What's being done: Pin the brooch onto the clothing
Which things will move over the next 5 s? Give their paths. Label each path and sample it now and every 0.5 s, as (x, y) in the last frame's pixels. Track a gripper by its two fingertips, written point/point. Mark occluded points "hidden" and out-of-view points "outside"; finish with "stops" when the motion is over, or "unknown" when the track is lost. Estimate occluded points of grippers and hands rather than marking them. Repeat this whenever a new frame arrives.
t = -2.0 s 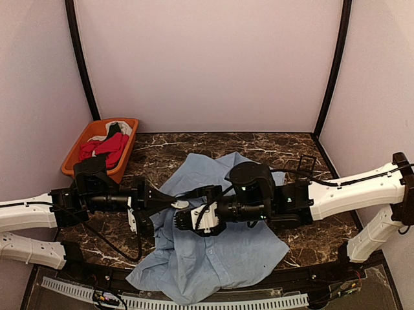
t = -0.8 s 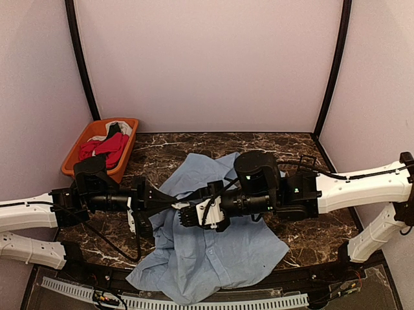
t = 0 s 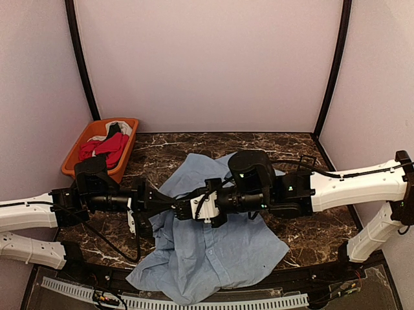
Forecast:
round white brooch: (179, 206) (179, 207) (180, 207) (180, 209) (180, 212) (179, 214) (180, 212) (181, 216) (183, 223) (182, 230) (182, 229)
robot's left gripper: (176, 203)/(176, 204) (177, 202)/(177, 204) (177, 203)/(177, 204) (177, 205)/(177, 206) (179, 208)/(178, 209) (178, 210)/(177, 211) (178, 206)/(178, 207) (180, 209)/(180, 210) (182, 216)/(182, 217) (180, 224)/(180, 225) (179, 223)/(179, 224)
robot's right gripper: (180, 211)/(179, 201) (182, 209)/(181, 201) (181, 207)/(181, 203) (182, 209)/(181, 207) (182, 212)/(182, 211) (181, 214)/(181, 213) (182, 212)/(182, 212) (183, 215)/(183, 215) (185, 226)/(184, 224) (187, 239)/(182, 232) (190, 244)/(181, 230)

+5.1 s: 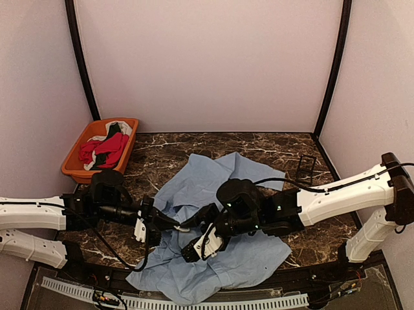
round white brooch: (182, 228) (181, 221) (181, 213) (182, 209) (182, 206) (184, 203) (183, 205) (180, 214) (179, 218) (179, 222) (179, 223)
robot's left gripper: (179, 222)/(178, 223) (178, 216)/(178, 217) (178, 210)/(178, 212) (179, 206)/(178, 208) (179, 203)/(179, 204) (180, 201)/(180, 202) (180, 200)/(180, 201) (178, 208)/(177, 209) (176, 219)/(175, 219) stops
robot's right gripper: (190, 244)/(180, 228) (190, 242)/(179, 220) (190, 239)/(180, 214) (189, 236)/(180, 209) (187, 233)/(180, 204) (186, 228)/(180, 198) (190, 225)/(186, 195) (186, 224)/(178, 195) (191, 231)/(183, 206) (187, 232)/(181, 214) (183, 230)/(180, 220)

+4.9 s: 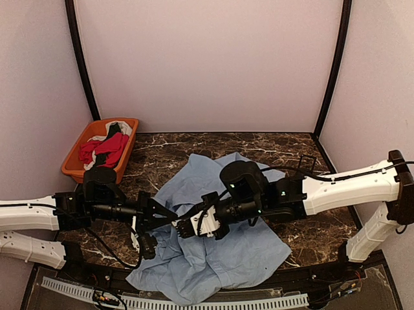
robot's right gripper: (184, 230)/(180, 219) (183, 230)/(180, 222) (182, 227)/(180, 221) (182, 225)/(180, 216) (187, 219)/(185, 204) (188, 224)/(185, 212) (185, 224)/(183, 213) (185, 226)/(183, 217) (184, 226)/(183, 218) (182, 226)/(181, 222) (182, 227)/(180, 221)

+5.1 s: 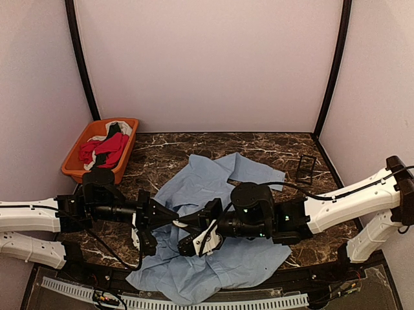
round white brooch: (180, 223) (178, 223) (176, 225) (177, 225) (181, 222) (195, 212) (208, 199) (213, 189) (217, 185) (219, 185) (220, 187)
light blue shirt: (212, 231) (211, 231) (211, 231) (211, 231) (211, 230) (213, 229) (215, 228) (219, 225) stops
robot's left gripper: (178, 217)/(178, 218) (176, 218)/(176, 219) (174, 220)/(174, 221) (174, 219)/(174, 220) (177, 220)/(176, 221) (185, 212)/(184, 213) (204, 193)/(204, 194) (208, 185)/(208, 186) (214, 181)/(214, 181) (214, 181)/(214, 182) (207, 173)/(210, 183)
robot's right gripper: (181, 227)/(179, 221) (179, 225)/(178, 222) (178, 230)/(176, 225) (181, 239)/(175, 220) (186, 238)/(180, 204) (202, 198)/(206, 178) (207, 196)/(209, 195) (226, 182)/(225, 185) stops

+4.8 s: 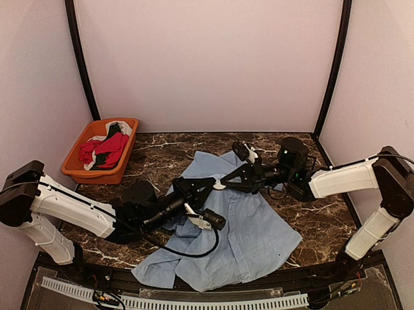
round white brooch: (219, 185) (222, 190) (223, 190) (223, 189) (221, 185) (217, 173) (222, 170) (226, 169) stops
light blue shirt: (221, 223) (223, 224) (224, 225) (225, 226) (226, 226) (224, 219) (225, 216) stops
robot's left gripper: (215, 179)/(215, 182) (191, 170)/(199, 185) (147, 163)/(173, 180) (145, 170)/(173, 189) (148, 172)/(174, 191) (163, 169)/(186, 189) (191, 156)/(207, 167) (213, 162)/(227, 171) (215, 165)/(228, 173) (215, 164)/(225, 172) (214, 164)/(225, 172)
robot's right gripper: (221, 182)/(221, 183) (225, 187)/(225, 187) (232, 187)/(232, 187) (227, 188)/(227, 188) (227, 185)/(227, 185) (219, 164)/(219, 164) (226, 171)/(226, 171) (231, 166)/(231, 166) stops

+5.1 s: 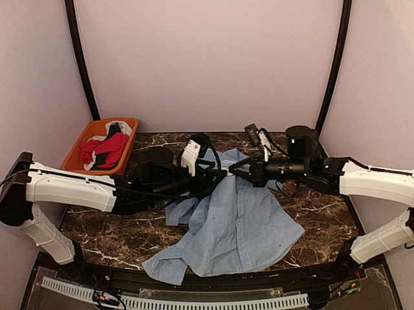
round white brooch: (227, 170) (227, 170) (227, 170) (227, 171) (224, 172) (221, 175) (218, 179) (217, 181) stops
robot's left gripper: (214, 165)/(226, 172) (216, 165)/(225, 171) (219, 166)/(222, 169) (200, 159)/(211, 165) (209, 159)/(218, 169) (205, 146)/(213, 171) (215, 157)/(214, 177) (217, 162)/(215, 179) (216, 167)/(214, 181) stops
robot's right gripper: (230, 169)/(230, 169) (230, 169)/(230, 169) (230, 169)/(230, 168) (229, 170)/(230, 169) (228, 170)/(228, 170) (223, 173)/(223, 173) (221, 178)/(221, 178) (221, 180)/(221, 180) stops

